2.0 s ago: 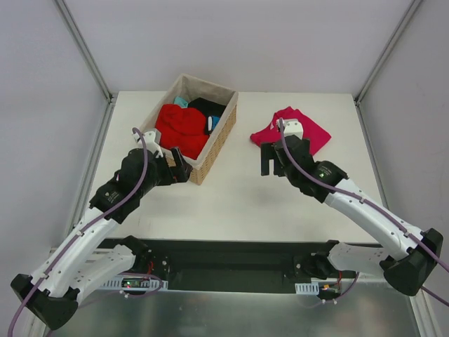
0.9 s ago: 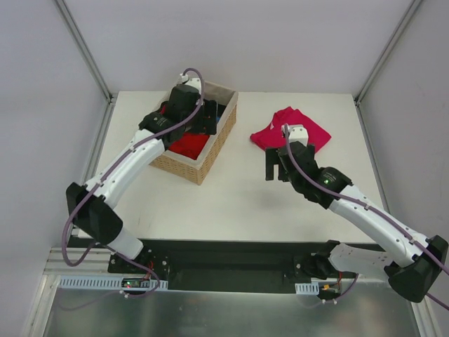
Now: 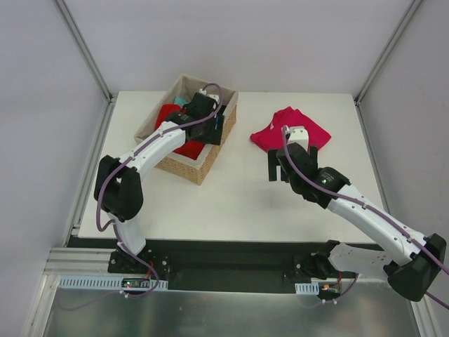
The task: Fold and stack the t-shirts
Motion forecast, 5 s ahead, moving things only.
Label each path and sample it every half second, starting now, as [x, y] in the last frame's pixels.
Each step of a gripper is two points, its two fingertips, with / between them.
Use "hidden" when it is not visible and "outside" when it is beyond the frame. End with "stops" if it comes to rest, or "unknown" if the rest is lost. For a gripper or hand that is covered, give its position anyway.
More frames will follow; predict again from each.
wicker laundry basket: [188, 129] [178, 128] [123, 120] [122, 110] [117, 108] stops
folded magenta t-shirt: [291, 138] [291, 138] [291, 138] [291, 138] [291, 138] [291, 138] [291, 138] [291, 138] [291, 138] [293, 135] [307, 132]
red t-shirt: [181, 131] [171, 130] [120, 123] [119, 112] [112, 109] stops
robot's left gripper: [203, 139]/[219, 142] [199, 142]/[200, 142] [157, 120]/[158, 120] [153, 110]/[154, 110] [136, 111]/[152, 108] [133, 82]/[159, 80] [174, 136]/[200, 137] [186, 161]/[212, 163] [186, 159]/[212, 161] [183, 157]/[209, 158] [185, 153]/[211, 154]
robot's right gripper: [275, 167]/[302, 165] [273, 168]/[299, 165] [268, 169]/[294, 166] [260, 171]/[285, 167] [257, 172]/[282, 168] [258, 161]/[284, 157] [270, 133]/[294, 134] [254, 133]/[275, 133] [250, 139]/[270, 141] [255, 130]/[273, 136] [272, 114]/[287, 124]

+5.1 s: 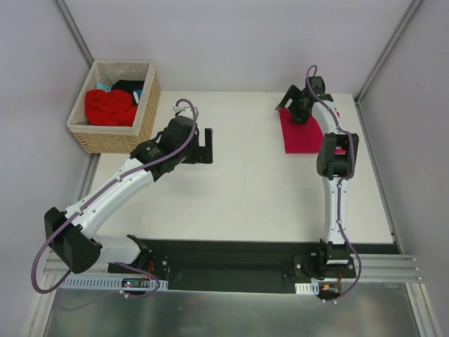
folded magenta t-shirt: [311, 131] [324, 131] [324, 131] [324, 131] [324, 131] [324, 131] [327, 124] [330, 117] stops
robot's right gripper: [278, 110]/[292, 121] [296, 104]/[309, 116] [309, 86]/[328, 97] [312, 137]/[331, 148] [314, 155]/[334, 165] [316, 153]/[335, 163] [318, 138]/[336, 148] [320, 128]/[337, 140] [306, 106]/[324, 116] [290, 107]/[305, 118] [293, 111]/[308, 123]

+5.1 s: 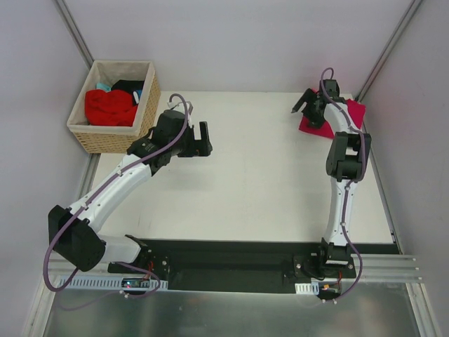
robot's left gripper: [187, 147]/[212, 147] [188, 148]/[212, 148] [189, 149]/[213, 148] [188, 149]/[212, 149] [189, 146]/[213, 145] [189, 146]/[213, 145] [181, 141]/[205, 138] [123, 101]/[147, 89] [108, 123]/[128, 111] [121, 122]/[122, 122] [110, 94]/[110, 94]
robot's right gripper: [294, 113]/[309, 125] [305, 125]/[321, 137] [306, 118]/[326, 128] [319, 146]/[339, 155] [331, 147]/[350, 158] [331, 136]/[349, 147] [322, 132]/[342, 141] [281, 122]/[306, 125] [261, 157]/[285, 154] [256, 159]/[281, 156] [251, 164]/[275, 159]

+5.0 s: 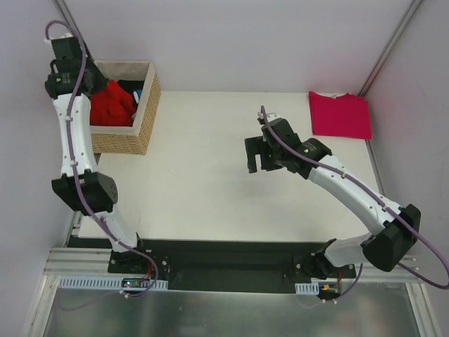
red t-shirt: [109, 106] [176, 108] [206, 147] [237, 186] [244, 195] [244, 195] [244, 195] [243, 194] [242, 192] [248, 182] [267, 177]
robot's left gripper: [105, 83]/[106, 83] [176, 48]/[177, 48] [222, 150]/[223, 150] [211, 158]/[233, 161] [191, 210]/[214, 209] [187, 205]/[211, 203] [186, 204]/[211, 200] [182, 203]/[206, 199] stops
robot's right gripper: [250, 165]/[274, 160] [253, 173]/[278, 168] [265, 174]/[291, 170] [266, 176]/[292, 172] [271, 195]/[296, 189] [270, 203]/[294, 197] [267, 216]/[287, 211] [273, 213]/[275, 212] [270, 204]/[270, 204] [272, 141]/[272, 141] [273, 138]/[273, 138]

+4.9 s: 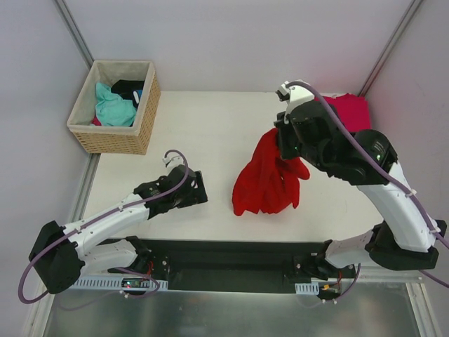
red t-shirt: [270, 176] [250, 176] [256, 174] [269, 175] [271, 180] [263, 181] stops
robot's left gripper: [182, 200]/[206, 195] [192, 180]/[214, 175] [192, 172]/[211, 171] [194, 172]/[214, 171] [192, 174]/[212, 173] [197, 174]/[219, 173] [227, 183]/[247, 182] [274, 188]/[290, 190] [259, 209]/[266, 209] [270, 193]/[273, 193] [242, 193]/[256, 197]
robot's right gripper: [278, 137]/[278, 137] [278, 121]/[278, 121] [279, 120]/[279, 120] [313, 114]/[313, 114] [290, 98]/[290, 98] [270, 141]/[270, 141] [271, 137]/[290, 136] [276, 139]/[298, 138] [278, 139]/[300, 140] [280, 143]/[303, 144] [279, 144]/[301, 145]

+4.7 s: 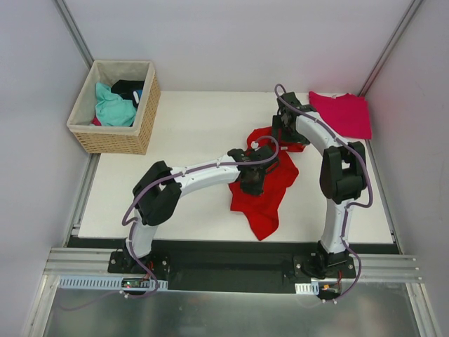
robot's left gripper: [254, 194]/[257, 195] [245, 193]/[261, 198] [258, 201]/[273, 207] [257, 207]/[276, 216] [258, 202]/[281, 213] [257, 201]/[272, 208] [261, 193]/[277, 200] [262, 200]/[272, 204] [267, 201]/[276, 205] [268, 202]/[276, 206] [267, 206]/[270, 207]

